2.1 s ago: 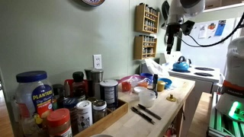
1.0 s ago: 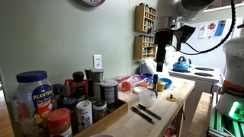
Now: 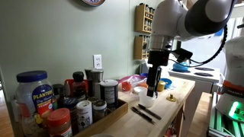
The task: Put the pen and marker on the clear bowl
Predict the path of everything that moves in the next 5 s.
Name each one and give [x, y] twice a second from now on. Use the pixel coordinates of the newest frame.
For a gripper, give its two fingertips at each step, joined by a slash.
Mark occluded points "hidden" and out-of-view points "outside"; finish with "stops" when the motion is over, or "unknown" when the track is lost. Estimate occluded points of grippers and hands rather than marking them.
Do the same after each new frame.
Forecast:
black pen: [143, 115] [143, 115] [143, 115] [143, 115] [143, 111] [144, 102] [148, 88] [150, 88] [151, 91] stops
gripper: [154, 91]/[150, 96] [153, 102]/[147, 110] [148, 109]/[143, 117] [145, 112]/[141, 117] [143, 116]/[142, 117] [146, 102]/[145, 103] [152, 88]/[151, 89] [151, 88]/[150, 88] [152, 91]/[151, 92] [153, 90]/[150, 93] [155, 88]/[148, 92]

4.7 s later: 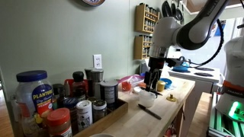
gripper: [153, 88]/[148, 91] [157, 91]/[151, 96] [160, 96]/[154, 102] [160, 98]/[154, 104] [159, 104]/[154, 112] [159, 107]/[154, 116] [156, 108]/[150, 115] [152, 113]/[149, 117] [149, 117]/[149, 118] [153, 114]/[148, 120] [154, 107]/[147, 116]

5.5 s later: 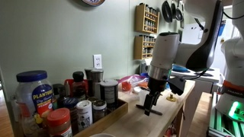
grey marker with black cap: [149, 110] [148, 110] [146, 113] [146, 115] [146, 104] [145, 95] [145, 91] stops
gripper: [153, 105]/[147, 114] [153, 107]/[147, 116] [150, 112]/[147, 116] [150, 117]/[149, 118] [148, 105]/[147, 106] [148, 95]/[147, 96] [147, 91]/[146, 91] [148, 90]/[147, 91] [149, 92]/[148, 93] [150, 91]/[146, 93] [150, 84]/[142, 88]

